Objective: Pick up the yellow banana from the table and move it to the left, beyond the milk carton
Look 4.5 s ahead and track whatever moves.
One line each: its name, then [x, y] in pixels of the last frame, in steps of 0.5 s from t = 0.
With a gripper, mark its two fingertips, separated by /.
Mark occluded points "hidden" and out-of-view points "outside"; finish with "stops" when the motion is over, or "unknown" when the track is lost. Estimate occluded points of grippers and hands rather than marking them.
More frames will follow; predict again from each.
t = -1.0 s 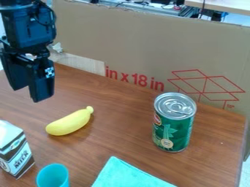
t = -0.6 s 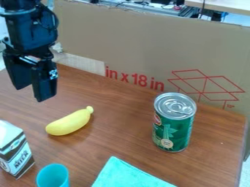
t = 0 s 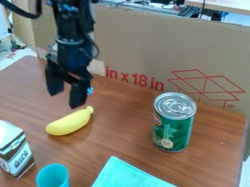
yellow banana: [70, 122] [70, 122] [60, 113] [36, 89] [11, 66] hidden hidden hidden hidden hidden
black robot gripper: [57, 93]/[77, 106] [62, 108]/[82, 121] [50, 107]/[70, 118] [26, 83]/[46, 91] [2, 59]/[21, 64] outside outside outside outside [0, 66]/[0, 73]

